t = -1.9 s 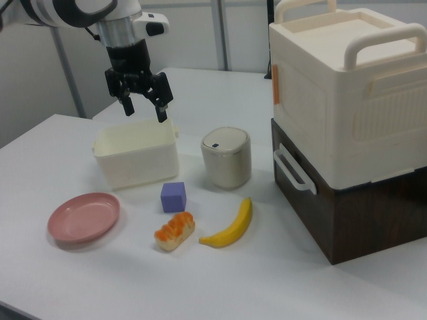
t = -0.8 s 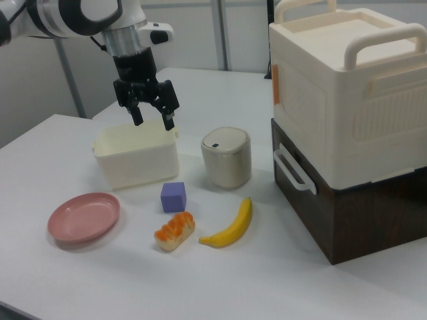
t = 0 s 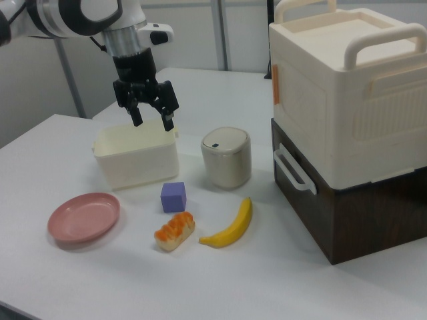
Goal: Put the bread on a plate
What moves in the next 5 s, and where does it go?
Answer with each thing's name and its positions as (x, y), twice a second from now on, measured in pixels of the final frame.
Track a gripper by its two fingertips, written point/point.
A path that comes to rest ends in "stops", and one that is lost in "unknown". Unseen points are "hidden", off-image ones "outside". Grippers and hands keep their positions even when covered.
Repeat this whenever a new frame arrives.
bread roll with orange top: (175, 231) (175, 231) (175, 231) (175, 231) (175, 231) (175, 231) (175, 231) (176, 232) (176, 233) (166, 219) (156, 205)
gripper: (170, 130)/(141, 126) (167, 125)/(139, 121) (167, 125)/(139, 121) (167, 144)/(139, 138) (174, 175)/(146, 169) (184, 201)/(157, 196) (192, 221)/(164, 217) (191, 231)/(164, 226) (190, 234)/(167, 231) (180, 236)/(177, 236) (178, 215)/(175, 214)

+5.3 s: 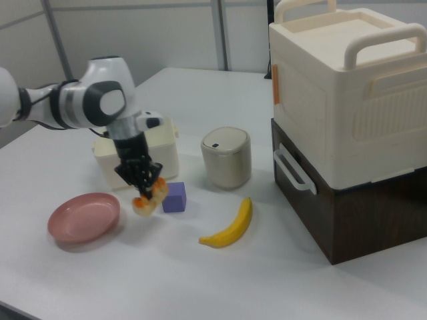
bread roll with orange top: (151, 197) (108, 194) (86, 199) (85, 211) (92, 218) stops
gripper: (149, 199)/(147, 199) (106, 191)/(104, 191) (81, 201)/(79, 201) (84, 212)/(82, 213) (92, 212)/(77, 212) (99, 204)/(72, 205) (120, 150)/(95, 149) (156, 124)/(132, 119) (183, 125)/(151, 123) (184, 120)/(150, 119) (179, 121)/(145, 118)

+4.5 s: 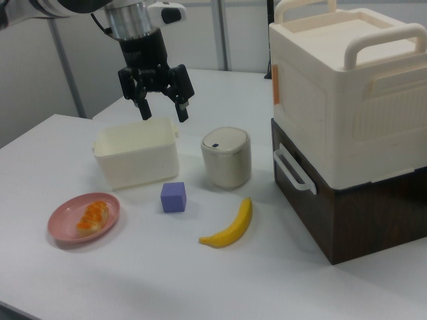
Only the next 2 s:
gripper: (184, 120)/(150, 119) (179, 121)/(145, 118) (180, 123)/(146, 119) (179, 123)/(148, 116) (175, 124)/(147, 115)

